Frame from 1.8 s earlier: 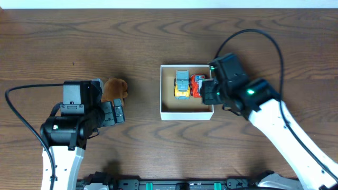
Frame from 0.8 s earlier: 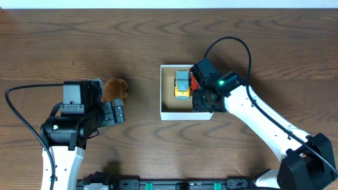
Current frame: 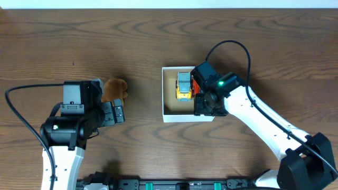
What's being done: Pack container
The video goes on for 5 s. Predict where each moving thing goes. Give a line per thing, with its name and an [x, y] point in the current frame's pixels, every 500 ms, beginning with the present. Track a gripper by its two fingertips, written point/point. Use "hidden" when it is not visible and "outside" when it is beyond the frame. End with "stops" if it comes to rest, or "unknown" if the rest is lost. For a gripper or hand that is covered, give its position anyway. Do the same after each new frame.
left gripper: [74, 113]/[119, 112] [74, 113]/[119, 112] [74, 114]/[120, 113] [69, 117]/[112, 114] [61, 116]/[96, 105] [71, 119]/[100, 106] [79, 119]/[98, 111] [92, 98]/[106, 94] [116, 70]/[130, 70] [158, 71]/[172, 74] [160, 74]/[174, 77]
right gripper: [199, 106]/[212, 105] [196, 106]/[214, 105] [196, 71]/[227, 66] [262, 60]/[298, 72] [261, 76]/[296, 89] stops

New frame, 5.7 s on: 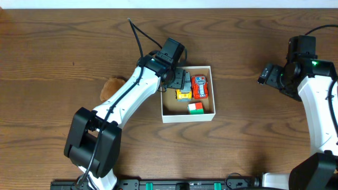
white cardboard box: [188, 94] [188, 94] [188, 94] [187, 94] [187, 94] [187, 94] [187, 94] [187, 94] [181, 91] stops
small puzzle cube: [196, 108] [196, 108] [196, 108] [195, 108] [195, 108] [195, 108] [195, 108] [195, 108] [190, 105] stops
yellow and grey toy truck: [184, 87] [183, 87] [182, 87] [182, 87] [182, 88] [182, 88] [182, 88] [182, 88] [177, 84] stops
left gripper: [162, 79]/[177, 82] [162, 75]/[177, 78] [162, 75]/[177, 78] [162, 77]/[176, 80] [161, 78]/[176, 81] [160, 77]/[177, 81] [160, 77]/[177, 80] [161, 78]/[177, 82] [158, 76]/[175, 80] [121, 74]/[149, 78] [97, 78]/[129, 79]

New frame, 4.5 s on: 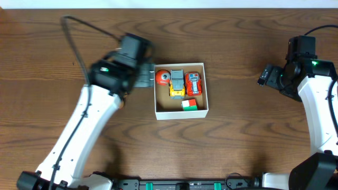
brown plush animal: [114, 93] [114, 93] [114, 93] [114, 93] [115, 94] [115, 95] hidden hidden [174, 100] [173, 102] [172, 103]
left gripper: [121, 74]/[149, 78] [97, 78]/[129, 79] [96, 88]/[129, 86] [98, 89]/[128, 88] [103, 90]/[125, 89] [106, 91]/[123, 90] [127, 89]/[142, 94] [152, 90]/[164, 99] [169, 95]/[180, 105] [167, 97]/[177, 107] [165, 95]/[178, 109]

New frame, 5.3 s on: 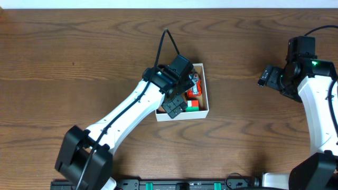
left gripper: [163, 93]/[178, 111] [163, 94]/[178, 110] [165, 96]/[178, 109] [166, 98]/[177, 108] [170, 102]/[181, 110] [169, 103]/[181, 112] [153, 92]/[175, 105] [114, 70]/[151, 81] [82, 60]/[127, 59] [74, 71]/[118, 68] [66, 105]/[106, 98]
right gripper: [260, 81]/[295, 93] [260, 81]/[295, 93] [260, 81]/[295, 93] [260, 81]/[295, 93] [260, 81]/[295, 93] [260, 81]/[295, 93] [260, 80]/[295, 93] [251, 68]/[289, 77] [239, 47]/[281, 50] [251, 52]/[291, 62] [256, 99]/[295, 105]

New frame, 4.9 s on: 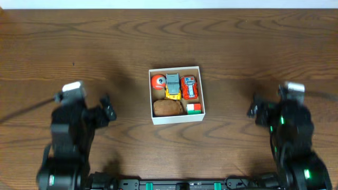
left gripper: [66, 103]/[107, 96] [64, 117]/[102, 108] [64, 117]/[102, 108] [64, 117]/[102, 108] [64, 117]/[102, 108] [64, 117]/[102, 108] [64, 117]/[102, 108] [66, 124]/[103, 116] [72, 120]/[106, 113] [80, 110]/[110, 105] [81, 109]/[111, 104]
right gripper: [254, 97]/[294, 102] [266, 111]/[304, 119] [261, 125]/[296, 128] [257, 117]/[290, 119] [254, 101]/[286, 102] [247, 103]/[277, 105] stops

